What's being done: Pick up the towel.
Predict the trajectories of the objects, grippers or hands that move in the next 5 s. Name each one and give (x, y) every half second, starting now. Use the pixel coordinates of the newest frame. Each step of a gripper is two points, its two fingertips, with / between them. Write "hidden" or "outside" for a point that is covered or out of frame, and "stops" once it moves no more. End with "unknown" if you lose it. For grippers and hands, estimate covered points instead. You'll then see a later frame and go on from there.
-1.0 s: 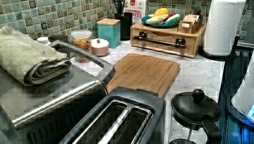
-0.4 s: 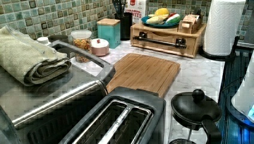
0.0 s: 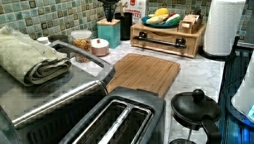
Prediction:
rolled green towel: (33, 57) (33, 57) (33, 57) (33, 57) (33, 57) (32, 57) (31, 60) (30, 62) (49, 48) (72, 29) (96, 11)
black robot gripper: (108, 22)/(111, 21) (89, 17)/(92, 18) (62, 5)/(73, 9) (40, 3)/(65, 11) (21, 19)/(50, 31) (10, 45)/(43, 49) (10, 50)/(37, 50) (10, 54)/(30, 50) (32, 40)/(48, 37) (58, 21)/(71, 19) (85, 2)/(95, 2)

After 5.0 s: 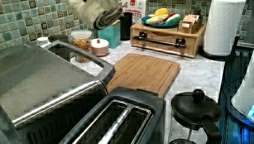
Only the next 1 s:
rolled green towel: (96, 11) (110, 14) (123, 18)
black robot gripper: (85, 2)/(95, 2) (100, 8)/(110, 6) (115, 13)/(124, 11)

